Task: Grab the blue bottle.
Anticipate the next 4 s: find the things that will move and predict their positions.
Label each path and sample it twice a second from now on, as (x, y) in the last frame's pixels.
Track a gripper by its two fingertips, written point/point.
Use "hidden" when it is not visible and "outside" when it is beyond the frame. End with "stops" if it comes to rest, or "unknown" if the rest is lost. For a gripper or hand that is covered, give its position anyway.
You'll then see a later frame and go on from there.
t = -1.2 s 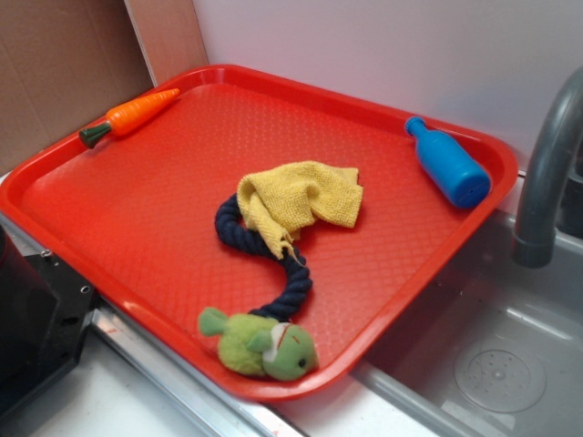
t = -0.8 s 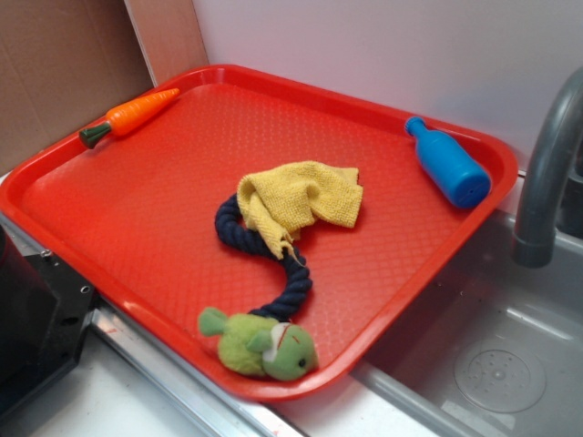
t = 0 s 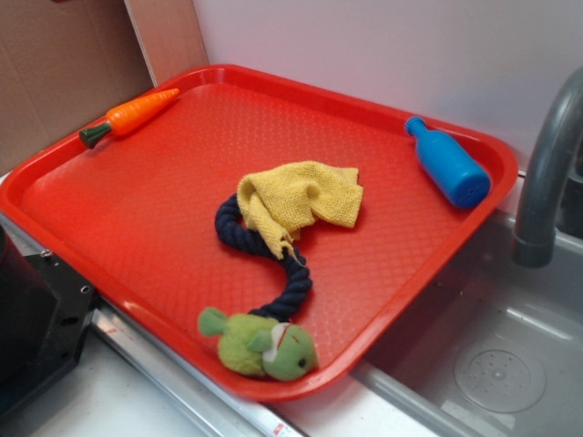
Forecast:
blue bottle: (449, 165) (449, 165) (449, 165) (445, 165) (425, 168) (416, 169) (416, 169) (414, 169) (378, 179)
yellow cloth: (297, 200) (297, 200) (297, 200) (296, 201) (289, 202) (286, 202) (287, 201) (287, 201) (272, 204)
robot's right gripper: outside (181, 31)/(266, 15) (330, 94)/(409, 92) (394, 151)/(473, 153) (396, 180)/(476, 186) (340, 172)/(423, 168) (343, 162)/(425, 152) (372, 160)/(448, 152) (346, 184)/(413, 185)

